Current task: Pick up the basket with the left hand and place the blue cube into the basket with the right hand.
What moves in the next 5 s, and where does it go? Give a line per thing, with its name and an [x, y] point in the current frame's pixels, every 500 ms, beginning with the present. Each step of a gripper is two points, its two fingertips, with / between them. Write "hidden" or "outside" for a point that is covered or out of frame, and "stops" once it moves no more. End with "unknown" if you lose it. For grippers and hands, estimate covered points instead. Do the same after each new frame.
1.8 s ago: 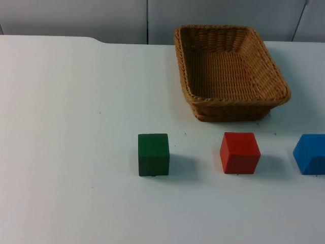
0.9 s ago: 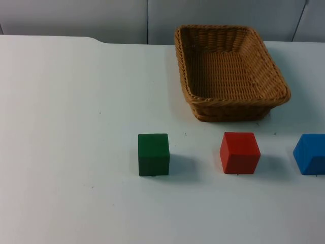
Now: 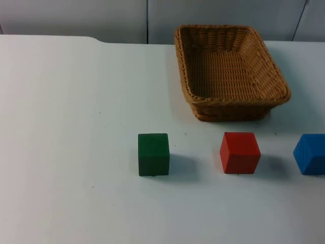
brown wicker basket: [230, 73] [230, 73] [230, 73] [230, 73] [230, 73] [230, 73] [231, 72] [236, 66] [232, 50] [205, 46] [179, 42]
left gripper: outside [23, 3]/[63, 0] [75, 23]/[117, 14] [142, 54]/[184, 40] [171, 80]/[212, 66] [180, 91]/[218, 80] [186, 83]/[206, 75] [191, 72]/[200, 68] [185, 57]/[193, 54] [155, 54]/[164, 50] [126, 50]/[136, 46]

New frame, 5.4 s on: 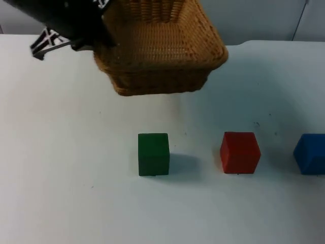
brown wicker basket: [157, 40] [122, 64] [94, 83] [95, 85] [97, 87] [98, 86] [99, 86] [101, 85] stops
blue cube: [316, 154] [316, 154] [316, 154] [316, 154] [316, 154] [318, 153] hidden hidden [113, 53] [114, 68] [112, 73]
left gripper: [103, 48]/[113, 43] [62, 71]/[75, 65] [29, 89]/[44, 83] [30, 91]/[45, 84] [32, 92]/[47, 86] [33, 91]/[48, 85] [34, 91]/[48, 85] [35, 91]/[50, 85] stops
right gripper: outside outside [301, 115]/[324, 116] [300, 140]/[324, 140] [300, 154]/[324, 154] [302, 152]/[324, 150] outside outside [102, 64]/[122, 43] [103, 79]/[123, 58] [92, 79]/[129, 55]

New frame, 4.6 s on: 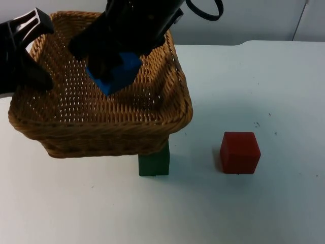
brown wicker basket: [103, 85] [102, 87] [102, 87] [77, 90] [59, 101] [51, 120] [45, 123] [44, 126] [43, 127] stops
blue cube: [114, 70] [111, 74] [111, 74] [86, 78] [70, 91] [66, 112] [61, 113] [59, 114] [57, 115] stops
left gripper: [37, 91]/[51, 85] [37, 92]/[51, 86] [37, 92]/[51, 86] [14, 93]/[25, 87] [0, 103]/[8, 98] [0, 124]/[6, 120] [0, 135]/[1, 129] outside outside outside outside
right gripper: [103, 80]/[123, 59] [89, 79]/[131, 54] [92, 28]/[141, 10] outside outside outside outside outside outside outside [284, 13]/[302, 0]

